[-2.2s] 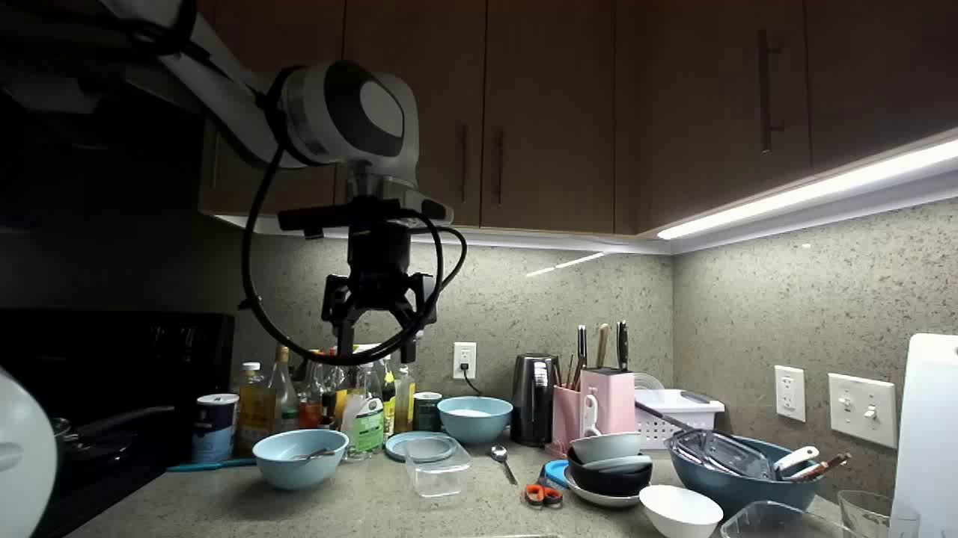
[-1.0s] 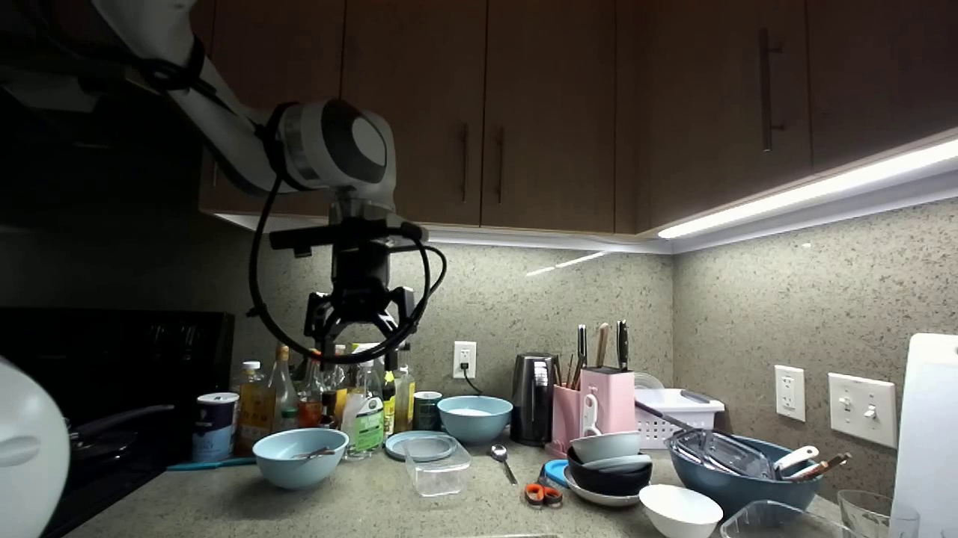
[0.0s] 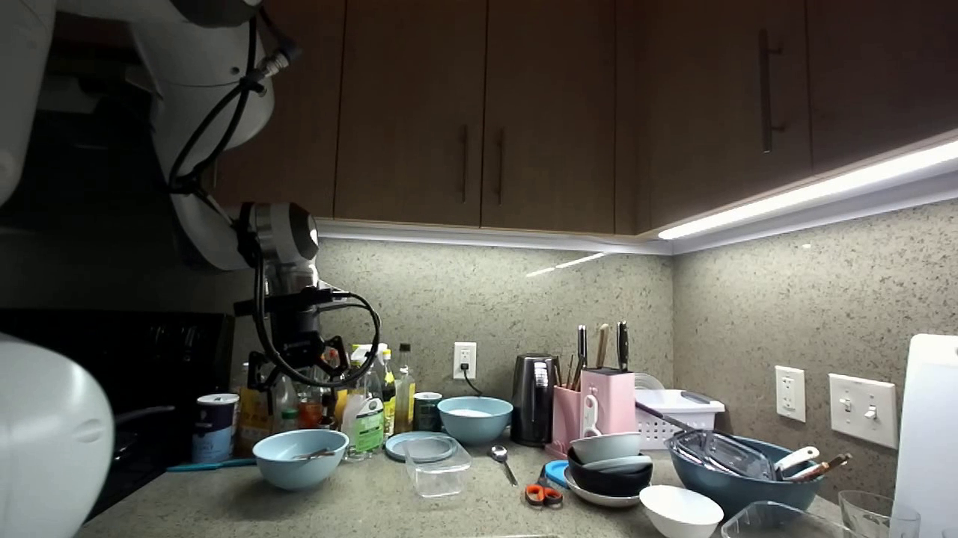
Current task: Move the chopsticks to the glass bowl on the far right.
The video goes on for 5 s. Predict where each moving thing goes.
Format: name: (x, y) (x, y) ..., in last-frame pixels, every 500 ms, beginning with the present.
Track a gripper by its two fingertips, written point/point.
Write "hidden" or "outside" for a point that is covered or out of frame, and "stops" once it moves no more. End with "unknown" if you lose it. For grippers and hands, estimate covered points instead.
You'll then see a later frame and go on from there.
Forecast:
wooden chopsticks: (310, 456) (310, 456) (310, 456) (310, 456) (310, 456) (310, 453) (318, 440) (333, 419) (350, 396) (359, 393) (426, 397)
gripper: (333, 401)/(276, 415) (335, 409)/(280, 421) (342, 436)/(292, 449) (345, 444)/(300, 457) (342, 462)/(310, 472) (336, 460)/(328, 462) (339, 443)/(333, 445) (355, 403)/(348, 406) (354, 390)/(347, 392) (348, 396)/(340, 398) (432, 397)/(425, 400)

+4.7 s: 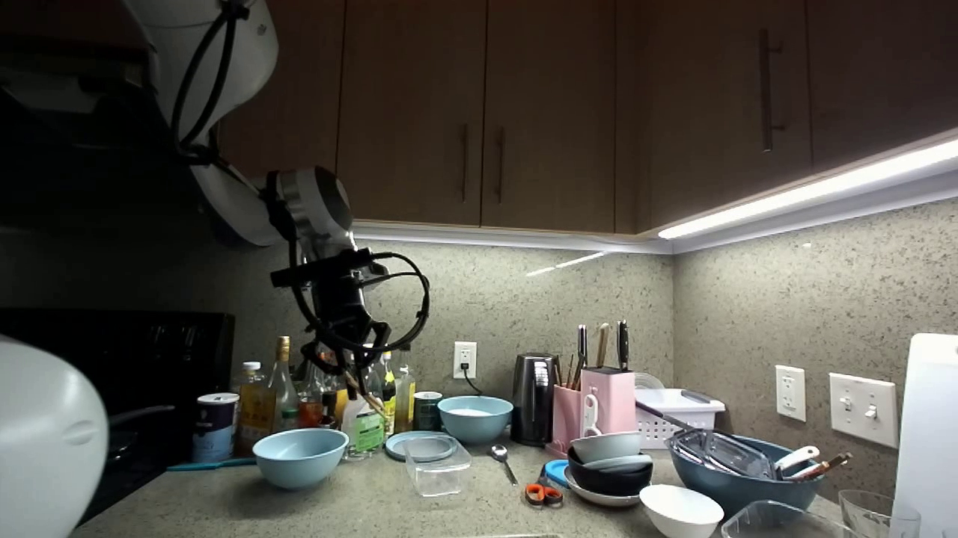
wooden chopsticks: (362, 393) (456, 401) (510, 436) (566, 432) (620, 428) (667, 435) (704, 441) (724, 445) (734, 449) (750, 491) (771, 514)
gripper: (364, 397)/(356, 399) (462, 400)/(455, 404) (510, 446)/(501, 448) (518, 445)/(510, 446) (623, 442)/(613, 442) (682, 453)/(671, 452) (688, 455)/(677, 455) (720, 458)/(710, 458) (732, 462)/(722, 462) (744, 502)/(734, 502) (770, 529)/(760, 529)

